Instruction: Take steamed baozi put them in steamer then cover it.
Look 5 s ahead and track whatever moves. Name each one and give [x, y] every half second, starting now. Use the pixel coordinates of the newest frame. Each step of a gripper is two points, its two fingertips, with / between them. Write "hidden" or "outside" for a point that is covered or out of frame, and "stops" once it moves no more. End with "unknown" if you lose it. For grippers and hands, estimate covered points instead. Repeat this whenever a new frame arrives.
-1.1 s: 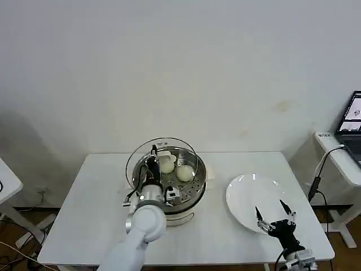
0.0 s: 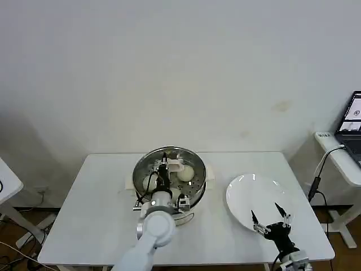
robot's left gripper: [169, 155]/[169, 155] [167, 149]/[169, 163] [162, 147]/[165, 161] [160, 152]/[167, 166] [160, 161]/[170, 175] [162, 161]/[170, 176] [166, 158]/[171, 173] [168, 153]/[172, 168] [171, 155]/[171, 156] [174, 158]/[174, 158] [172, 159]/[172, 159]
robot's right gripper: [253, 207]/[273, 201] [252, 207]/[272, 201] [250, 208]/[270, 202] [248, 210]/[267, 203] [247, 211]/[266, 204] [248, 212]/[268, 205] stops

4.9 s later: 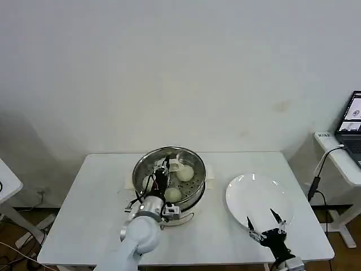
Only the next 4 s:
robot's left gripper: [172, 159]/[172, 159] [172, 157]/[172, 157] [173, 158]/[173, 158] [170, 151]/[172, 165] [163, 151]/[166, 165] [149, 158]/[160, 172] [95, 186]/[120, 190] [77, 218]/[102, 216] [75, 228]/[100, 225]
robot's right gripper: [248, 213]/[268, 207] [248, 213]/[268, 207] [248, 214]/[268, 207] [247, 214]/[267, 207] [247, 214]/[267, 207] [248, 214]/[268, 208] [248, 214]/[269, 208] [245, 219]/[265, 213] [241, 223]/[261, 217]

